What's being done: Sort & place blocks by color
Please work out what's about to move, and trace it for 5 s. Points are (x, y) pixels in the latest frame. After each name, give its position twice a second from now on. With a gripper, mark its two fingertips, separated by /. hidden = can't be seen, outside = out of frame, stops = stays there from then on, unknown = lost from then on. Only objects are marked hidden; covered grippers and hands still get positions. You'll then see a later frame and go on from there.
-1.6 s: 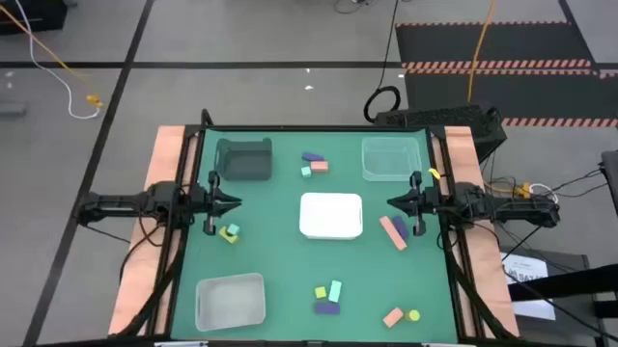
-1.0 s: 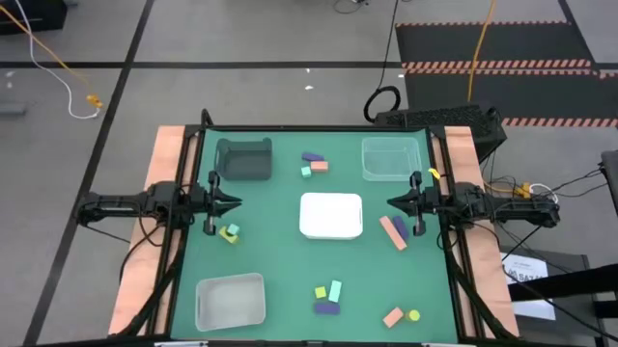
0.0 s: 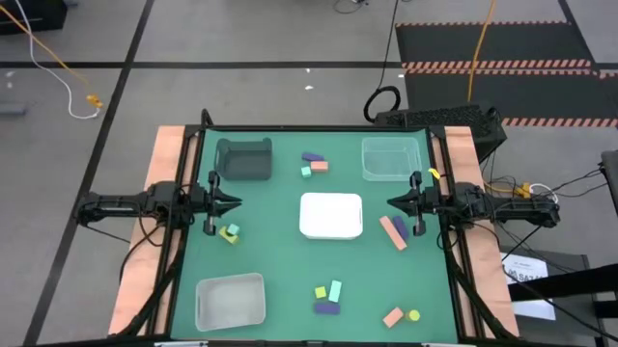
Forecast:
robot's right gripper: (387, 203)/(387, 203) (387, 203)/(387, 203) (388, 202)/(388, 202) (394, 196)/(394, 196) (394, 195)/(394, 195) (398, 182)/(398, 182) (402, 179)/(402, 179) (406, 176)/(406, 176) (392, 165)/(393, 163) (381, 169)/(387, 164) (397, 202)/(405, 199)

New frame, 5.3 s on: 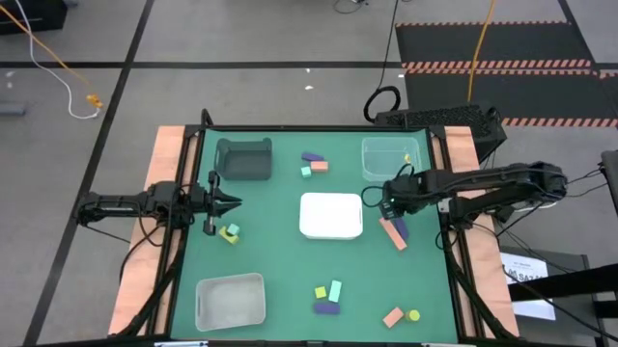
purple block: (400, 227) (400, 227) (401, 227) (402, 227) (388, 218) (348, 206) (327, 202) (339, 172) hidden hidden hidden
robot's right gripper: (396, 210)/(405, 207) (397, 218)/(405, 215) (394, 221)/(403, 218) (397, 221)/(401, 219) (384, 210)/(388, 208) (338, 195)/(339, 191) (326, 201)/(326, 195) (337, 166)/(340, 162) (369, 144)/(374, 142) (378, 147)/(384, 144) (370, 154)/(379, 149)

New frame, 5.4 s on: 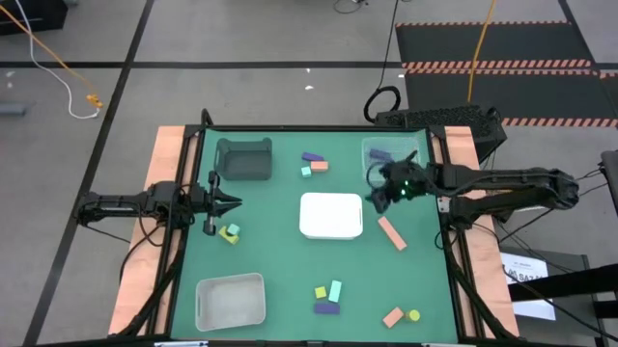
long salmon block: (393, 233) (393, 233) (393, 233) (391, 233) (388, 230) (379, 215) (351, 208) (336, 210) stops
robot's right gripper: (366, 199)/(372, 194) (383, 224)/(392, 219) (386, 231)/(394, 225) (388, 233)/(393, 229) (382, 229)/(388, 226) (373, 213)/(378, 209) (345, 207)/(347, 200) (334, 211)/(335, 203) (326, 214)/(329, 207) (328, 208)/(331, 202) (331, 211)/(334, 204)

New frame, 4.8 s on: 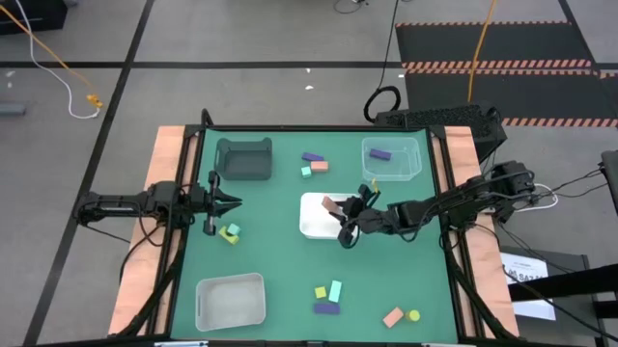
long salmon block: (335, 210) (336, 215) (328, 226) stops
robot's right gripper: (329, 210)/(333, 204) (330, 215)/(334, 205) (333, 227)/(335, 217) (374, 298)/(378, 296) (384, 293)/(389, 290) (386, 292)/(390, 288) (408, 303)/(413, 298) (412, 319)/(418, 313) (415, 314)/(421, 308) (410, 312)/(417, 306) (416, 324)/(425, 317)

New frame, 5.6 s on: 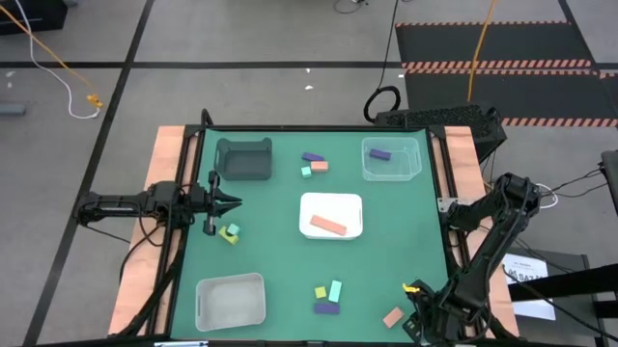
yellow cylinder: hidden hidden (386, 322) (337, 274) (318, 250) (310, 225) (303, 211) (297, 207) (300, 205) (306, 203) (307, 205)
robot's left gripper: (242, 201)/(242, 204) (242, 201)/(242, 204) (242, 201)/(242, 204) (242, 201)/(242, 204) (242, 201)/(241, 204) (233, 188)/(233, 191) (234, 189)/(234, 192) (248, 189)/(248, 203) (265, 188)/(265, 205) (289, 191)/(290, 207) (308, 199)/(308, 215)
robot's right gripper: (419, 328)/(427, 320) (419, 326)/(424, 322) (391, 324)/(395, 319) (342, 279)/(343, 271) (320, 255)/(322, 247) (313, 229)/(317, 221) (307, 212)/(310, 204) (301, 210)/(303, 203) (301, 203)/(303, 196) (309, 209)/(310, 202) (309, 209)/(310, 202)

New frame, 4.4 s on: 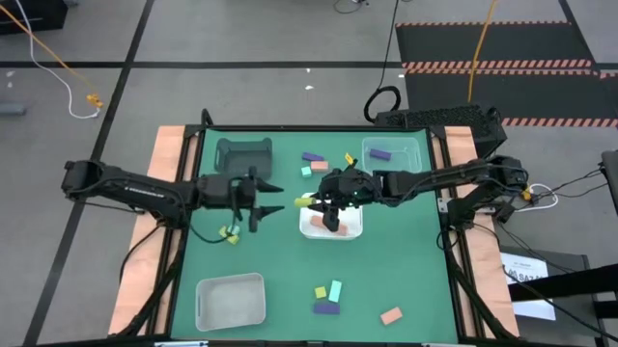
yellow cylinder: (305, 202) (307, 204) (306, 205) (306, 204) (300, 186) (270, 162) (248, 155) (241, 154) hidden hidden hidden
robot's left gripper: (284, 191)/(285, 207) (305, 198)/(306, 214) (310, 203)/(310, 211) (310, 201)/(311, 209) (305, 181)/(305, 190) (268, 157)/(271, 165) (245, 153)/(251, 158) (234, 147)/(243, 151) (246, 147)/(254, 151) (260, 156)/(266, 161) (265, 161)/(270, 167)
robot's right gripper: (308, 207)/(310, 201) (309, 209)/(310, 202) (309, 210)/(310, 203) (317, 219)/(319, 207) (337, 213)/(341, 202) (342, 212)/(346, 203) (348, 206)/(348, 196) (348, 206)/(348, 196) (345, 210)/(348, 198) (361, 249)/(365, 239) (370, 295)/(371, 281)

